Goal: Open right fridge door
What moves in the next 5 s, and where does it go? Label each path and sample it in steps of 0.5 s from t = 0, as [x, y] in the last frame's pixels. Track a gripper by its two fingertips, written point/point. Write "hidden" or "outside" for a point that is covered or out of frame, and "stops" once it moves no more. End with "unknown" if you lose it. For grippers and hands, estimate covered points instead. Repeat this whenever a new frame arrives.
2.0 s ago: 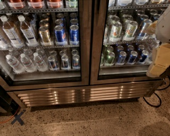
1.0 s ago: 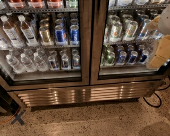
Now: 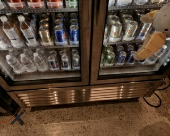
robot gripper: [141, 19]/[135, 58] [137, 13]/[129, 51] [137, 12]/[128, 51] [129, 10]/[121, 48] [124, 9]/[117, 46] [119, 6]/[112, 40] [115, 2]/[106, 33] [115, 0]/[105, 26] [114, 0]/[105, 22] [113, 0]/[105, 18] [110, 0]/[104, 16]

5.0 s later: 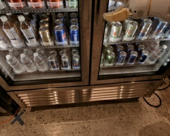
robot gripper: [110, 0]/[104, 16] [110, 0]/[103, 16] [106, 0]/[101, 16] [100, 0]/[97, 17] [95, 2]/[92, 17] [94, 2]/[93, 12] [96, 1]/[95, 5] stops

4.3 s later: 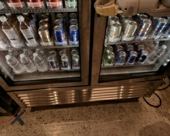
robot gripper: [96, 2]/[95, 5] [97, 1]/[96, 5] [98, 1]/[96, 4] [98, 1]/[97, 4] [99, 1]/[97, 4] [101, 1]/[99, 4] [101, 1]/[100, 4] [102, 1]/[101, 4] [103, 1]/[102, 4] [104, 1]/[103, 4] [105, 1]/[104, 4]

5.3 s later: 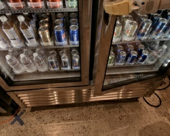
robot gripper: [105, 1]/[104, 4] [106, 1]/[105, 4] [107, 1]/[106, 5] [109, 1]/[107, 5] [109, 1]/[108, 5] [110, 1]/[109, 5] [110, 1]/[109, 5] [111, 1]/[110, 4] [112, 0]/[110, 8] [115, 0]/[109, 13] [117, 0]/[109, 19]

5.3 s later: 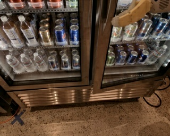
steel-framed glass fridge door: [132, 44] [133, 46] [134, 48] [136, 50] [137, 50] stops
robot gripper: [120, 0]/[112, 22] [128, 0]/[118, 24] [142, 0]/[132, 23] [143, 0]/[132, 24] [143, 0]/[132, 24] [153, 0]/[142, 19] outside outside outside outside outside

